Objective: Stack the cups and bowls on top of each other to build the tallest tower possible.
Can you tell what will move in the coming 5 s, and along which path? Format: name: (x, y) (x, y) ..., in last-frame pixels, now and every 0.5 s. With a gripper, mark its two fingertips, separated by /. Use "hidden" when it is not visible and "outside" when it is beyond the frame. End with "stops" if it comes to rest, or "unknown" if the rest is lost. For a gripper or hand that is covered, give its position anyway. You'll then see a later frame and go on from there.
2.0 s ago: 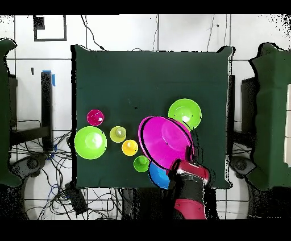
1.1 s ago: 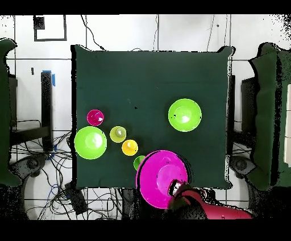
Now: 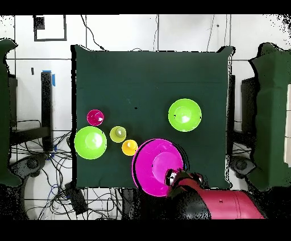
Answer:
large magenta bowl: (158, 167) (154, 166) (151, 161) (152, 158) (157, 158) (162, 159) (161, 162) (159, 175) (163, 178) (164, 180) (168, 179)
gripper: (182, 169)/(182, 169) (175, 162)/(175, 162) (173, 154)/(173, 154) (173, 151)/(173, 151) (180, 150)/(180, 150) (187, 150)/(187, 150) (182, 152)/(182, 152) (180, 167)/(180, 167) (184, 170)/(184, 170) (185, 174)/(185, 174) (191, 172)/(191, 172)

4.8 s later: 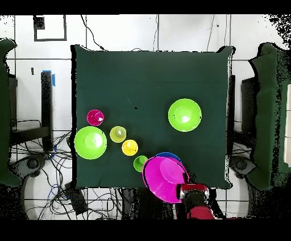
large magenta bowl: (165, 180) (172, 177) (179, 177) (186, 176) (188, 175) (188, 175) (184, 173) (178, 171) (174, 170) (171, 172) (168, 177)
gripper: (187, 173)/(187, 173) (193, 172)/(193, 172) (200, 173)/(200, 173) (209, 172)/(209, 172) (210, 172)/(210, 172) (210, 172)/(210, 172) (207, 170)/(207, 170) (201, 167)/(201, 167) (197, 167)/(197, 167) (193, 169)/(193, 169) (189, 173)/(189, 173)

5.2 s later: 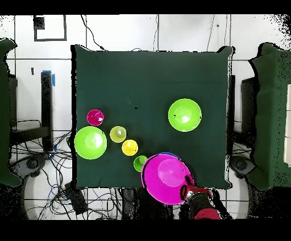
large magenta bowl: (167, 179) (166, 183) (169, 184) (171, 188) (168, 188) (163, 189) (156, 204) (153, 208) (157, 208) (162, 204) (160, 196)
blue bowl: (166, 171) (166, 171) (166, 171) (166, 171) (166, 171) (166, 171) (159, 187) (153, 189) (155, 189) (159, 188) (158, 186)
gripper: (188, 177)/(188, 177) (187, 181)/(187, 181) (190, 186)/(190, 186) (190, 193)/(190, 193) (187, 193)/(187, 193) (182, 195)/(182, 195) (176, 202)/(176, 202) (172, 210)/(172, 210) (177, 209)/(177, 209) (183, 202)/(183, 202) (181, 193)/(181, 193)

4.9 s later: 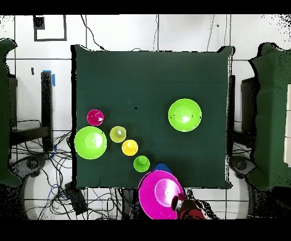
large magenta bowl: (161, 196) (154, 193) (153, 192) (153, 191) (153, 190) (153, 188) (155, 186) (156, 184) (149, 173) (142, 155) (137, 132)
blue bowl: (158, 186) hidden hidden hidden hidden hidden (146, 178) (146, 177) (138, 181) (131, 184) (131, 184)
green cup: (141, 164) (141, 164) (141, 164) (141, 164) (141, 163) (141, 160) (141, 157) (141, 156) hidden hidden hidden
orange-yellow cup: (130, 147) (130, 147) (130, 147) (130, 147) (130, 147) (130, 147) (129, 147) (129, 146) (129, 146) (125, 143) (116, 139)
pale yellow cup: (118, 134) (118, 134) (118, 134) (118, 134) (118, 134) (118, 134) (118, 134) (118, 134) (118, 134) (114, 131) (105, 120)
pink cup: (95, 118) (95, 118) (95, 118) (95, 118) (95, 118) (95, 118) (95, 118) (95, 118) (95, 118) (94, 117) (89, 110)
gripper: (182, 193)/(182, 193) (175, 190)/(175, 190) (174, 188)/(174, 188) (174, 187)/(174, 187) (174, 184)/(174, 184) (174, 182)/(174, 182) (176, 182)/(176, 182) (177, 183)/(177, 183) (168, 172)/(168, 172) (162, 151)/(162, 151) (154, 133)/(154, 133)

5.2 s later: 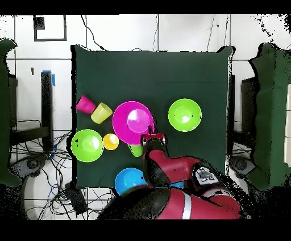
large magenta bowl: (134, 123) (138, 124) (139, 125) (139, 124) (140, 127) (144, 129) (149, 127) (151, 125) stops
blue cup: (176, 183) hidden hidden hidden (166, 178) (167, 179) (168, 179) (168, 180) (168, 181) (168, 181) hidden
green cup: (135, 148) (137, 150) (137, 151) (137, 151) (138, 152) (140, 154) (142, 153) (144, 153) (146, 154) (149, 156) (152, 157)
pink cup: (85, 105) (88, 99) (92, 95) (98, 92) (104, 90) (110, 88) (115, 88) (118, 88) stops
gripper: (151, 126)/(151, 126) (153, 131)/(153, 131) (153, 131)/(153, 131) (155, 129)/(155, 129) (158, 131)/(158, 131) (163, 133)/(163, 133) (161, 135)/(169, 136) (162, 136)/(170, 136) (162, 136)/(171, 136) (166, 140)/(175, 141) (180, 149)/(189, 151)

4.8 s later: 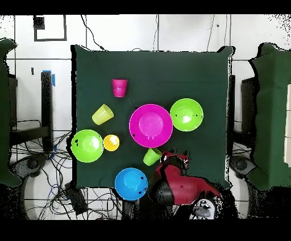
gripper: (173, 146)/(182, 148) (181, 144)/(190, 146) (173, 129)/(182, 131) (165, 123)/(174, 124) (165, 124)/(175, 125) (168, 126)/(177, 126) (165, 126)/(174, 126) (165, 124)/(174, 124) (165, 126)/(174, 127) (166, 126)/(175, 126) (172, 124)/(182, 127)

